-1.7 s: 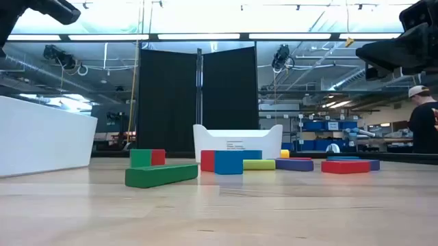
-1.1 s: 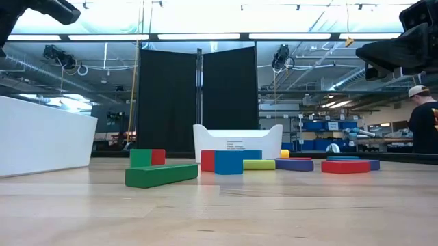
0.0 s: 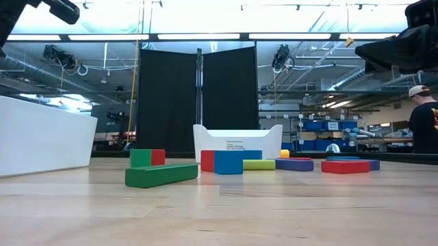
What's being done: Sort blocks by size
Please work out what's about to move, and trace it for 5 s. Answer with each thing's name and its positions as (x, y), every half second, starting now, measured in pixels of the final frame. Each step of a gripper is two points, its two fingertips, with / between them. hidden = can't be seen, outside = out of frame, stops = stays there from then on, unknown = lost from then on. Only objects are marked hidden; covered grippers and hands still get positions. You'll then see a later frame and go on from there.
green cube: (140, 159) (140, 159) (140, 159) (140, 159) (140, 159) (139, 159) (139, 159) (139, 159) (141, 158) (111, 126) (61, 74)
robot's left gripper: outside outside (128, 47)/(127, 46) (150, 45)/(150, 44) (169, 94)/(176, 94) (143, 122)/(150, 125) (137, 140)/(141, 148) (138, 160)/(142, 171) (138, 167)/(140, 172) (156, 140)/(157, 143) (119, 51)/(119, 45)
robot's right gripper: (362, 49)/(356, 51) outside outside/(353, 5) (349, 9)/(345, 16) (351, 2)/(347, 8) outside/(352, 1) outside/(353, 0) outside/(352, 2) outside/(351, 2) outside/(351, 3) (336, 29)/(334, 34)

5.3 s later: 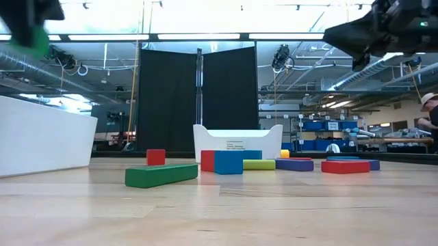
long blue block: (343, 161) (343, 161) (343, 161) (343, 161) (343, 161) (344, 161) (335, 134) (302, 105) (264, 91) hidden hidden
robot's left gripper: (32, 54)/(23, 47) outside (63, 78)/(55, 74) (99, 58)/(97, 50) (103, 56)/(104, 47) (107, 54)/(108, 44) (109, 53)/(111, 41) (137, 44)/(146, 27) (157, 78)/(171, 71) (163, 107)/(174, 107) (164, 122)/(169, 126)
robot's right gripper: (323, 35)/(321, 40) (296, 47)/(295, 54) (317, 107)/(326, 109) (339, 142)/(341, 137) (353, 167)/(342, 158) (351, 169)/(346, 167) (344, 161)/(343, 160) (295, 90)/(296, 93) (254, 102)/(259, 105) (253, 45)/(255, 56) (256, 22)/(256, 35)

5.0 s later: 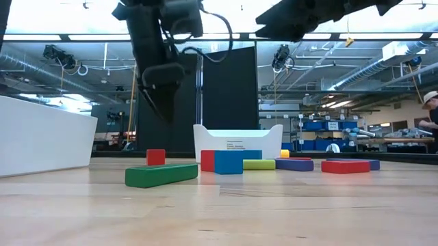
red cube: (156, 158) (154, 158) (144, 157) (144, 157) (144, 157) (143, 157) (142, 158) (150, 145) (165, 125) (117, 86) hidden
robot's left gripper: (164, 122)/(169, 126) (161, 144)/(163, 150) (161, 145)/(162, 151) (151, 145)/(154, 152) (149, 146)/(155, 152) (145, 151)/(153, 159) (130, 161)/(135, 171) (138, 164)/(143, 173) (151, 159)/(154, 163) (126, 75)/(130, 71) (38, 99)/(42, 101)
robot's right gripper: (256, 22)/(256, 35) (257, 15)/(256, 29) (258, 15)/(256, 29) (257, 15)/(256, 30) (257, 15)/(256, 30) (258, 15)/(257, 30) (259, 16)/(257, 31) (258, 16)/(257, 31) (258, 15)/(257, 31) (259, 14)/(257, 31) (261, 12)/(258, 29)

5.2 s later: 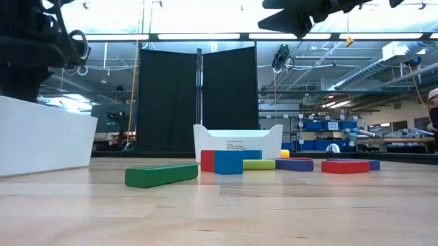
long purple block: (353, 165) (353, 165) (353, 165) (353, 165) (353, 165) (356, 165) (347, 150) (330, 124) (289, 88) (262, 81) hidden
robot's left gripper: (24, 117)/(27, 120) (61, 105)/(63, 104) (49, 103)/(51, 102) (92, 89)/(95, 77) (121, 72)/(125, 54) (129, 65)/(133, 46) (129, 65)/(133, 46) (129, 65)/(133, 46) (132, 64)/(137, 46) (137, 60)/(144, 43) (138, 59)/(145, 42)
robot's right gripper: (263, 7)/(259, 26) (264, 42)/(259, 57) (309, 102)/(305, 107) (344, 143)/(348, 140) (344, 160)/(352, 158) (341, 172)/(349, 166) (341, 174)/(344, 172) (325, 140)/(327, 141) (262, 52)/(264, 58) (243, 90)/(247, 94) (245, 72)/(254, 81)

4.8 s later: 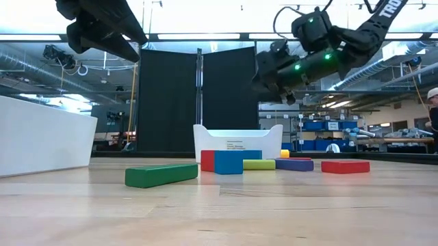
long green block: (162, 176) (162, 176) (162, 176) (162, 176) (162, 175) (162, 175) (164, 168) (171, 135) (177, 101) (213, 97) (231, 133)
robot's left gripper: (138, 59)/(145, 41) (144, 75)/(146, 61) (175, 109)/(183, 100) (180, 133)/(192, 124) (175, 136)/(186, 124) (169, 163)/(187, 157) (163, 180)/(182, 183) (158, 195)/(163, 199) (188, 102)/(192, 100) (228, 84)/(234, 83) (223, 105)/(237, 105)
robot's right gripper: (240, 91)/(249, 98) (258, 33)/(263, 45) (269, 16)/(270, 30) (269, 17)/(270, 32) (269, 19)/(270, 33) (270, 15)/(270, 30) (271, 13)/(271, 29) (271, 13)/(271, 29) (272, 8)/(271, 23) outside outside

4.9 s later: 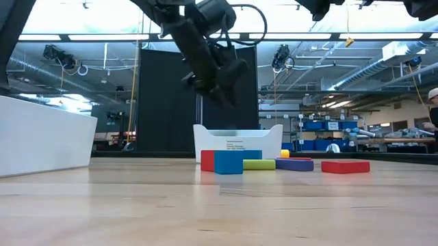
blue cube: (229, 162) (229, 162) (229, 162) (229, 162) (229, 162) (229, 162) (228, 162) (227, 163) (218, 153) (142, 70) (34, 63)
robot's left gripper: (223, 106)/(235, 106) (222, 88)/(237, 86) (223, 43)/(237, 33) (163, 40)/(169, 26) outside outside outside outside outside outside outside
robot's right gripper: outside outside/(278, 4) (275, 25)/(270, 40) (265, 47)/(261, 60) (247, 85)/(243, 92) (230, 137)/(229, 134) (227, 158)/(227, 153) (228, 168)/(227, 163) (223, 162)/(222, 159) (144, 52)/(149, 60) (15, 41)/(34, 51)

